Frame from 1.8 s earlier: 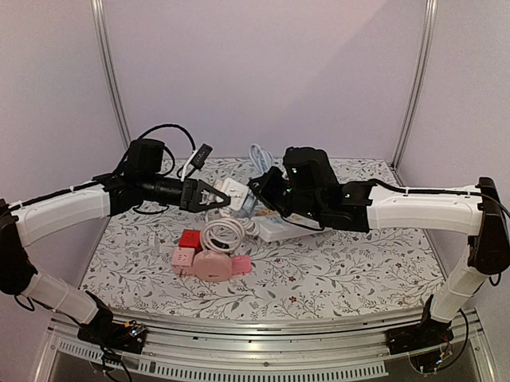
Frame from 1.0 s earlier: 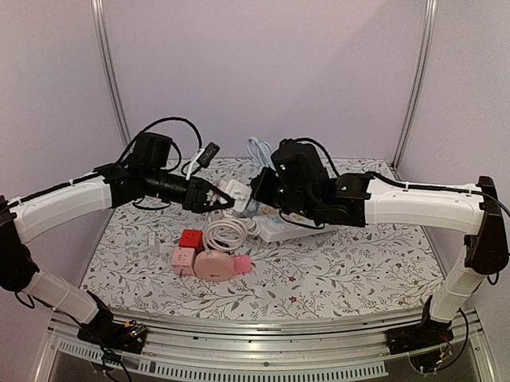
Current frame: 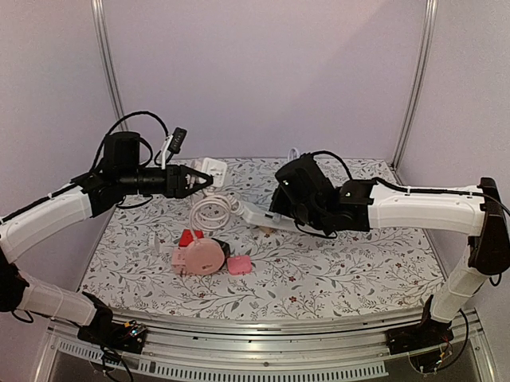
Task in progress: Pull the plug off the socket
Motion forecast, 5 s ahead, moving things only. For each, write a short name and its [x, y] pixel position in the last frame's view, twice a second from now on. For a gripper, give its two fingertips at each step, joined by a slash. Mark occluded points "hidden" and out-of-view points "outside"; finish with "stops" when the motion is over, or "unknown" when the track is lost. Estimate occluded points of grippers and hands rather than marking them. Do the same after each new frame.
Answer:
white cube socket: [213, 172] [218, 174] [219, 175] [219, 175] [219, 175] [223, 178] [231, 186] [243, 204] [245, 213] stops
round pink socket: [204, 256] [206, 254] [206, 256] [206, 256] [206, 255] [206, 255] [207, 256] [208, 264] [212, 276] stops
coiled pink cable with plug: [210, 208] [212, 211] [213, 213] [214, 212] [214, 212] [217, 215] [221, 222] [228, 238] [229, 246] [229, 249] [235, 249]
white power strip: [285, 220] [288, 220] [288, 222] [289, 222] [290, 223] [291, 223] [294, 225] [299, 230] [299, 234] [298, 234] [304, 234]
light blue cable with plug: [292, 174] [294, 158] [304, 165] [308, 182] [311, 194] [316, 202] [320, 205] stops
robot's left gripper: [204, 178]/[211, 180] [211, 181]/[216, 183] [213, 183]/[216, 185] [213, 181]/[216, 183] [212, 181]/[216, 182] [210, 178]/[216, 179] [220, 190]/[229, 198] [228, 203]/[240, 217] [229, 211]/[241, 228] [227, 212]/[240, 230] [227, 214]/[239, 231]
robot's right gripper: [280, 195]/[282, 196] [289, 176]/[292, 177] [305, 179]/[307, 179] [311, 198]/[313, 198] [314, 204]/[325, 204] [310, 186]/[333, 189] [284, 179]/[311, 184] [255, 174]/[283, 185] [231, 191]/[259, 202] [223, 201]/[245, 211] [225, 203]/[241, 210]

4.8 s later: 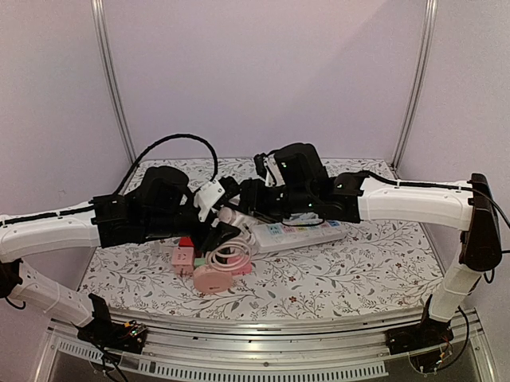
white cube socket: [245, 214] [255, 214] [261, 213] stops
round pink socket: [213, 279] [220, 272] [225, 269] [225, 269] [225, 269] [225, 269] [225, 269] [226, 269] [226, 269] [226, 268] [221, 270]
coiled pink cable with plug: [229, 250] [249, 248] [259, 247] [260, 247] [260, 248] [260, 248] [260, 248] [261, 248] [261, 247] [262, 247] [259, 251]
white power strip: [298, 235] [315, 232] [325, 230] stops
robot's left gripper: [227, 214]/[239, 231] [224, 202]/[244, 231] [231, 217]/[247, 231] [244, 218]/[256, 226] [246, 219]/[257, 226] [250, 219]/[258, 224] [250, 220]/[258, 224] [250, 220]/[257, 224] [250, 218]/[257, 223] [250, 217]/[258, 222] [245, 217]/[258, 223]
robot's right gripper: [224, 203]/[240, 210] [241, 208]/[259, 213] [250, 204]/[269, 207] [251, 204]/[270, 207] [251, 204]/[270, 207] [251, 205]/[270, 207] [250, 205]/[269, 207] [250, 206]/[268, 206] [254, 203]/[273, 205] [257, 202]/[277, 204] [251, 208]/[270, 210]

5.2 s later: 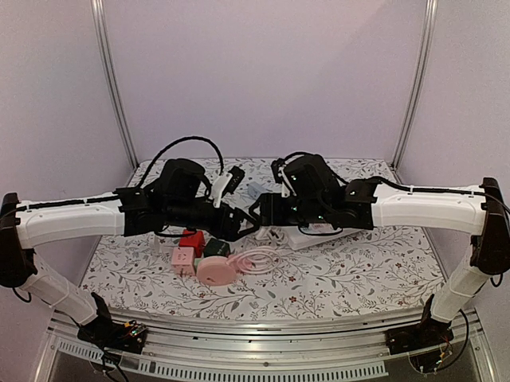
robot's left gripper: [243, 218]/[258, 225] [247, 222]/[258, 227] [248, 223]/[260, 231] [250, 222]/[261, 229] [252, 224]/[260, 230] [252, 230]/[260, 235] [253, 229]/[261, 234] stops

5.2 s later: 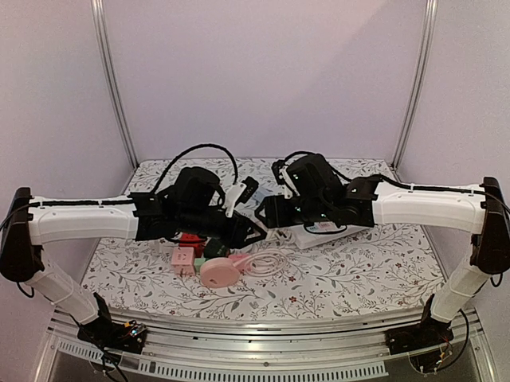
round pink socket: [219, 272] [218, 273] [221, 273] [221, 273] [228, 275] [230, 274] [229, 274] [228, 274] stops
robot's left gripper: [256, 229]/[263, 234] [257, 232]/[264, 236] [259, 231]/[266, 236] [258, 231]/[265, 236] [255, 230]/[255, 231] [249, 224]/[266, 235] [250, 219]/[268, 231] [259, 231]/[275, 244] [256, 227]/[266, 236] [258, 225]/[269, 234] [260, 228]/[271, 236]
robot's right gripper: [255, 215]/[274, 213] [256, 218]/[273, 215] [263, 212]/[282, 212] [261, 214]/[280, 213] [264, 219]/[281, 215] [266, 211]/[285, 210] [262, 214]/[281, 213] stops

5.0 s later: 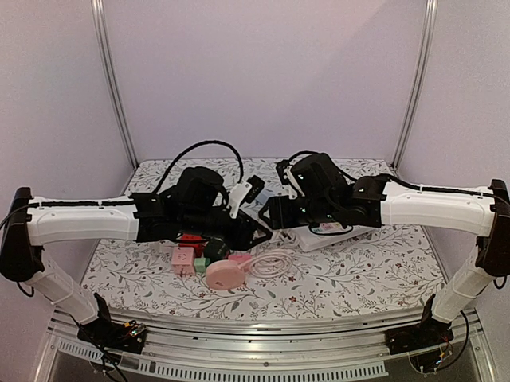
round pink socket: [225, 275] [222, 275] [220, 276] [217, 277] [214, 277] [213, 278] [214, 278] [215, 278] [216, 279] [216, 279] [220, 280]
coiled pink cable with plug: [269, 260] [267, 263] [265, 265] [264, 266] [262, 268] [262, 267] [262, 266] [262, 265] [263, 265] [263, 265] [267, 270]
robot's left gripper: [260, 228]/[271, 236] [263, 230]/[270, 235] [260, 233]/[267, 238] [261, 233]/[269, 239] [256, 235]/[264, 240] [256, 237]/[263, 242] [257, 233]/[264, 238] [253, 235]/[260, 240] [256, 237]/[264, 242] [256, 234]/[264, 239] [249, 223]/[250, 223]
robot's right gripper: [259, 216]/[278, 214] [259, 216]/[278, 214] [256, 221]/[273, 217] [260, 217]/[280, 215] [253, 224]/[271, 221] [254, 225]/[272, 222] [257, 219]/[276, 217] [250, 225]/[267, 221] [258, 221]/[276, 222] [258, 221]/[275, 220] [256, 225]/[272, 220]

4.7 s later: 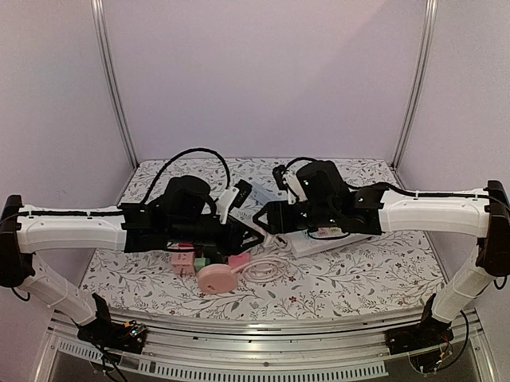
robot's left gripper: [254, 232]/[261, 237] [247, 226]/[247, 226] [247, 231]/[265, 245] [261, 230]/[273, 238] [266, 233]/[274, 238] [264, 234]/[272, 239] [263, 234]/[270, 240] [263, 233]/[271, 239] [260, 233]/[268, 238] stops
robot's right gripper: [255, 221]/[271, 219] [259, 224]/[277, 220] [267, 216]/[285, 217] [264, 218]/[281, 219] [264, 220]/[282, 219] [262, 222]/[279, 219] [262, 221]/[280, 218] [265, 217]/[284, 217] [257, 222]/[274, 219] [261, 219]/[280, 217] [257, 220]/[276, 218]

